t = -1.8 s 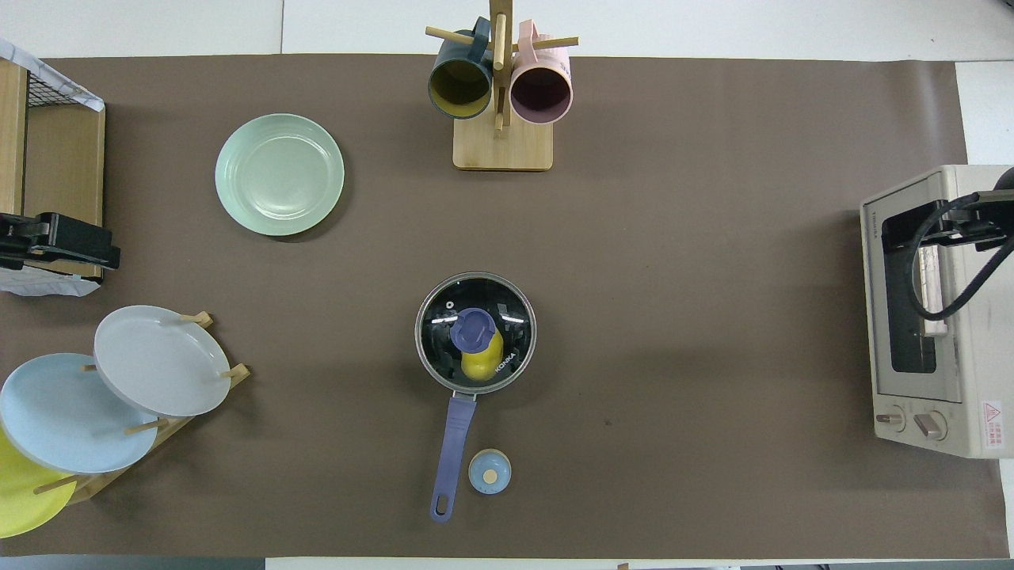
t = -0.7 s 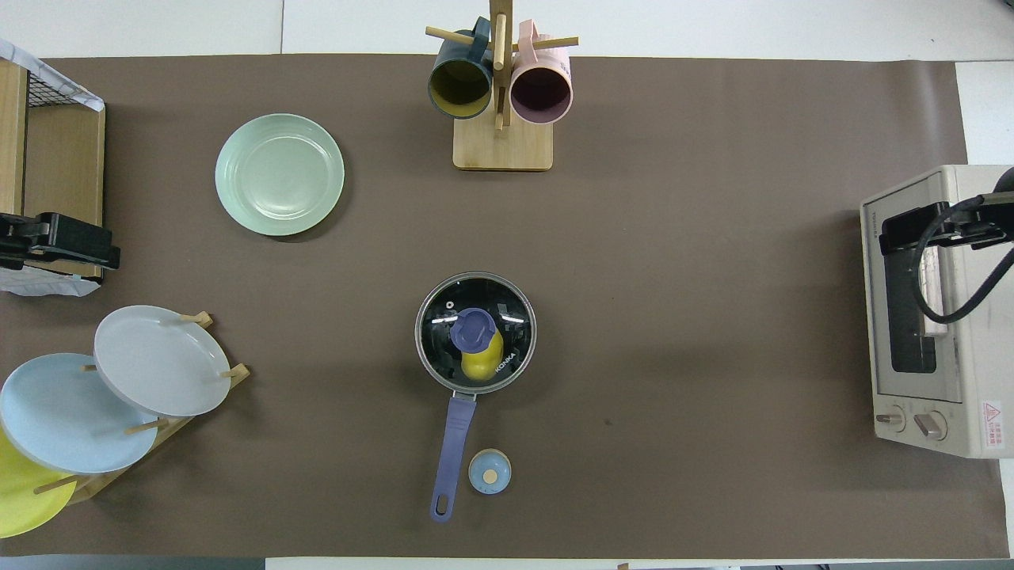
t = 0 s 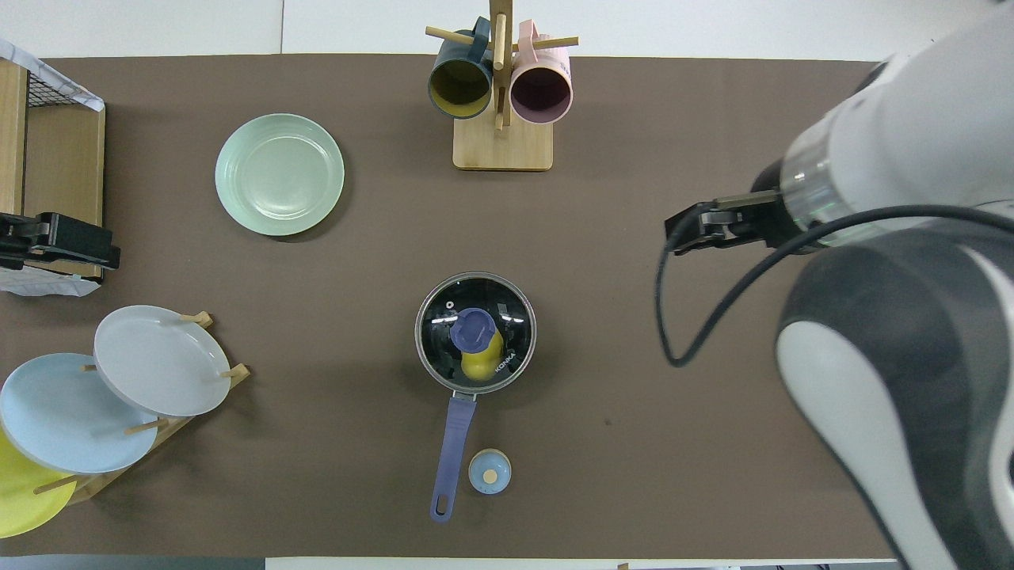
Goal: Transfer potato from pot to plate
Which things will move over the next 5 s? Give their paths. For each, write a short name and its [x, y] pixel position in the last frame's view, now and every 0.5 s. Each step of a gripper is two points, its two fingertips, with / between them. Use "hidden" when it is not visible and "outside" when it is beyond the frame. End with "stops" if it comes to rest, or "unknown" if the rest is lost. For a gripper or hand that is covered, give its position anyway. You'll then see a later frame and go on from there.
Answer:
glass lid with blue knob: [475, 331] [475, 331] [475, 331] [475, 331] [475, 331] [475, 331] hidden hidden [548, 260] [664, 225] [727, 227]
robot's left gripper: [108, 256]/[17, 258] [108, 256]/[17, 258] [108, 256]/[17, 258] [108, 256]/[17, 258] [108, 256]/[17, 258] [108, 256]/[17, 258] [108, 256]/[17, 258] [108, 256]/[17, 258] [108, 256]/[17, 258] [112, 256]/[21, 257] [174, 277]/[85, 270]
robot's right gripper: [762, 237]/[678, 245] [532, 292]/[454, 297] [498, 316]/[430, 329] [500, 315]/[438, 330] [499, 314]/[439, 329] [495, 315]/[450, 326] [490, 315]/[451, 325] [488, 311]/[450, 320] [558, 249]/[520, 264] [711, 187]/[676, 202] [750, 207]/[720, 222]

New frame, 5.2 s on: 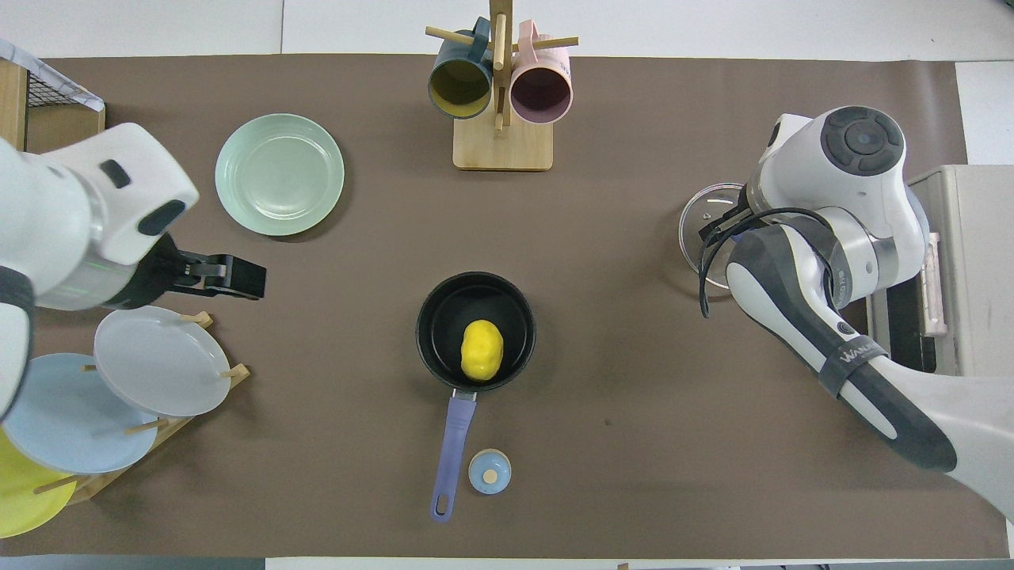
yellow potato: [482, 350] [482, 350] [482, 350] [482, 350] [482, 350] hidden [477, 345] [406, 287] [317, 215] [277, 180] [285, 179]
robot's left gripper: [248, 286]/[160, 281] [439, 339]/[367, 335] [488, 330]/[426, 328] [493, 332]/[434, 331] [498, 337]/[440, 338] [499, 342]/[447, 343] [492, 336]/[456, 337] [442, 275]/[399, 281] [305, 189]/[264, 192] [288, 159]/[253, 159] [298, 166]/[264, 164]
robot's right gripper: [751, 214]/[721, 230] [766, 214]/[733, 234] [775, 203]/[725, 233] [798, 203]/[738, 227] [863, 226]/[786, 246] [885, 255]/[803, 264] [926, 279]/[842, 282] [926, 278]/[843, 281] [936, 276]/[852, 278] [952, 262]/[867, 261] [952, 259]/[867, 259]

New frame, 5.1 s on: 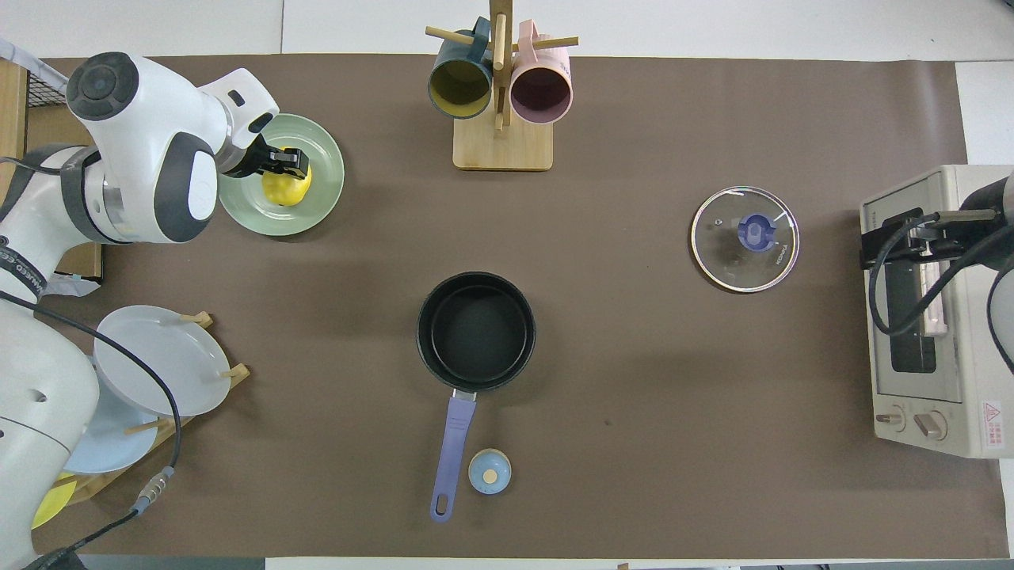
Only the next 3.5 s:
robot's left gripper: [298, 170]/[265, 167] [297, 171]/[248, 165] [218, 162]/[150, 161] [112, 228]/[26, 230] [126, 264]/[42, 266] [110, 266]/[22, 269] stops

